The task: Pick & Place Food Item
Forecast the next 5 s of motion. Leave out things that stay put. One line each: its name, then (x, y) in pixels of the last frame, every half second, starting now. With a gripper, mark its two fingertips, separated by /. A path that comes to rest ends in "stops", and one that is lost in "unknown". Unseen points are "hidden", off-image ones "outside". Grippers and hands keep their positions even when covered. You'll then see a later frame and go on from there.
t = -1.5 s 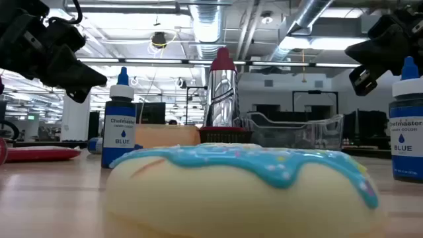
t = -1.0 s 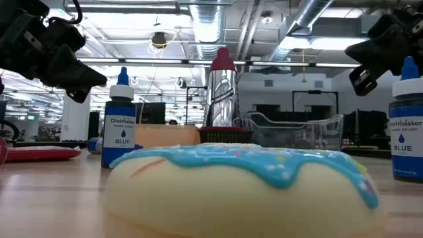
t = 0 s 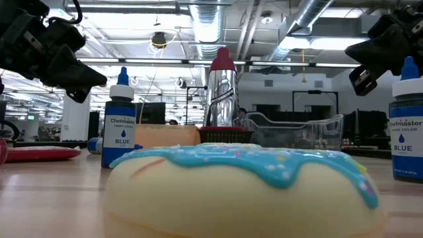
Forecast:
robot's left gripper: (105, 83)/(105, 83) (109, 67)/(109, 67) (105, 57)/(104, 56) (117, 27)/(117, 27) (124, 45)/(124, 44) (123, 46)/(123, 46) outside outside (102, 13)/outside (89, 20)/outside (126, 49)/(106, 26)
robot's right gripper: (345, 54)/(345, 54) (345, 54)/(345, 54) (345, 54)/(345, 54) (343, 17)/(343, 17) (338, 12)/(338, 12) outside outside outside outside outside outside

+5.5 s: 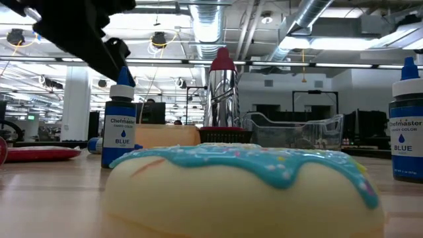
blue food coloring bottle: (120, 122) (120, 122) (122, 120) (170, 66) (211, 25) (230, 8) (233, 6) (235, 6) (235, 8) (252, 21) (266, 55)
robot's left gripper: (133, 87)/(117, 75) (133, 99)/(119, 87) (142, 104)/(137, 99) (193, 31)/(194, 22) (220, 8)/outside outside outside outside outside outside outside
robot's right gripper: outside outside outside outside outside outside outside/(228, 6) outside/(227, 5) outside/(227, 1) (240, 9)/(242, 21) (274, 52)/(279, 58)

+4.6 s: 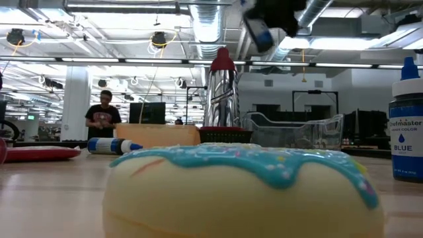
blue food coloring bottle: (256, 24) (269, 63) (274, 99) (261, 120) (262, 126) (263, 132) stops
robot's right gripper: (250, 20)/(253, 30) (277, 59)/(282, 65) (266, 91)/(272, 95) (257, 108)/(263, 111) (257, 121)/(264, 124) (256, 125)/(265, 128) (256, 118)/(266, 123) (258, 103)/(267, 107) (263, 69)/(267, 81) outside outside/(387, 8)

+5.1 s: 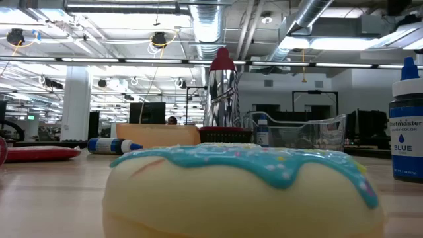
blue food coloring bottle: (410, 126) (410, 126) (410, 126) (410, 126) (410, 126) (410, 126) (408, 121) (382, 99) (311, 88) (294, 110) (288, 124)
robot's right gripper: outside/(396, 16) (371, 31)/(402, 43) (374, 64)/(412, 71) (396, 85)/outside (395, 96)/outside (395, 97)/outside (404, 96)/(420, 97) (363, 70)/(376, 72) (298, 67)/(305, 69) (291, 98)/(295, 99) (286, 114)/(290, 115)

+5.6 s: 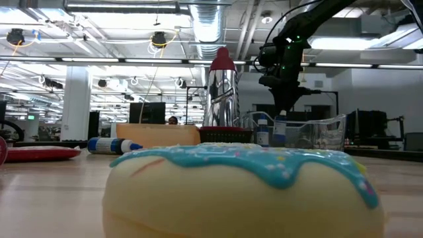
robot's left gripper: outside outside outside outside outside outside outside (73, 67)/(81, 59) (74, 95)/(77, 94) (98, 122)/(98, 122) (98, 138)/(98, 138)
robot's right gripper: (278, 113)/(282, 114) (278, 118)/(283, 119) (276, 121)/(280, 122) (275, 121)/(281, 123) (270, 116)/(277, 118) (272, 95)/(279, 97) (269, 44)/(275, 50) (261, 2)/(267, 13) outside outside outside

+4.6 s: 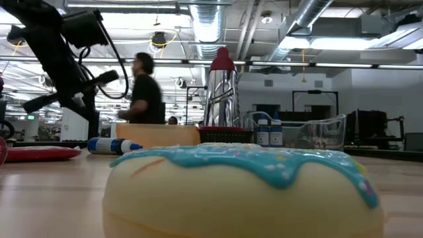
blue food coloring bottle: (112, 146) (119, 147) (127, 147) (128, 147) (126, 147) (126, 147) (136, 135) (116, 137) (90, 149) (74, 156) (67, 158)
robot's left gripper: (96, 126)/(96, 126) (101, 141)/(101, 141) (108, 140)/(108, 140) (123, 94)/(123, 93) (115, 122)/(122, 115) (109, 151)/(121, 150) (114, 151)/(120, 149) (155, 59)/(152, 37) (120, 51)/(108, 24) (69, 71)/(21, 46) (53, 143)/outside

